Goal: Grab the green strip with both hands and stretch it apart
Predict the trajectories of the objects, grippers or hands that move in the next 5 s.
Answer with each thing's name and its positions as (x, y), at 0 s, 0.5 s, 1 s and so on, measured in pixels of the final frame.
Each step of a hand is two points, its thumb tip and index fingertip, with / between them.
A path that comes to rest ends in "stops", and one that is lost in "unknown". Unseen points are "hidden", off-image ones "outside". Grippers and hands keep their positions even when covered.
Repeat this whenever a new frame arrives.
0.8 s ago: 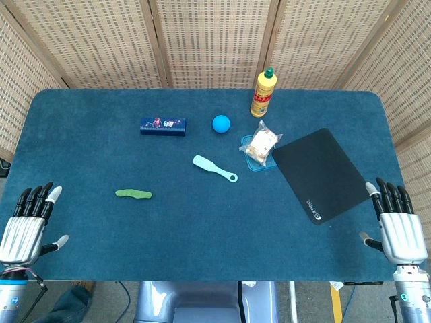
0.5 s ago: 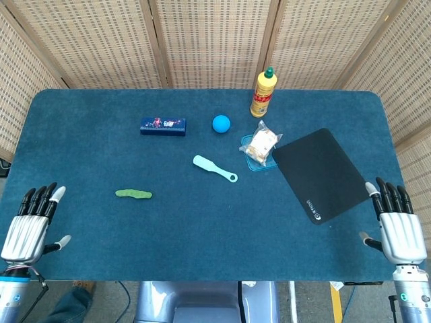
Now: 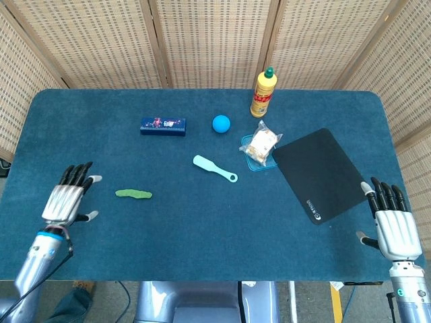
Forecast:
green putty strip: (134, 194) (134, 194) (134, 194) (134, 194) (135, 194) (136, 193) (140, 189) (159, 188) (186, 192) (212, 195) (224, 202)
left robot hand: (97, 213)/(101, 178) (114, 201)/(118, 182) (120, 198)/(123, 186) (122, 197)/(124, 188) (123, 196)/(125, 189) (124, 195)/(126, 188) (127, 190)/(130, 185) (146, 190)/(149, 184) (173, 192)/(177, 186) (199, 194)/(204, 189) (211, 199)/(216, 194)
right robot hand: (358, 233)/(363, 183) (357, 232)/(360, 183) (356, 232)/(360, 183) (356, 232)/(360, 182) (355, 233)/(359, 182) (355, 233)/(359, 182) (352, 232)/(355, 182) (327, 220)/(318, 173) (292, 215)/(276, 181) (259, 212)/(238, 190) (242, 212)/(225, 194)

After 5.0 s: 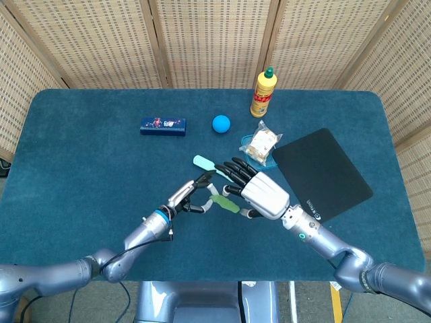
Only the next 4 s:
green putty strip: (225, 203) (230, 207) (230, 206) (231, 206) (232, 207) (233, 204) (234, 198) (245, 191) (275, 189)
left robot hand: (212, 199)/(217, 195) (217, 201)/(222, 197) (218, 202)/(223, 198) (219, 203)/(224, 198) (220, 203)/(225, 199) (213, 199)/(217, 195) (194, 190)/(198, 187) (146, 175)/(149, 172) (93, 162)/(97, 159)
right robot hand: (241, 211)/(225, 194) (242, 213)/(227, 195) (239, 212)/(228, 198) (238, 211)/(230, 201) (239, 212)/(232, 204) (244, 210)/(238, 203) (254, 205)/(248, 198) (275, 198)/(270, 191) (294, 192)/(289, 186)

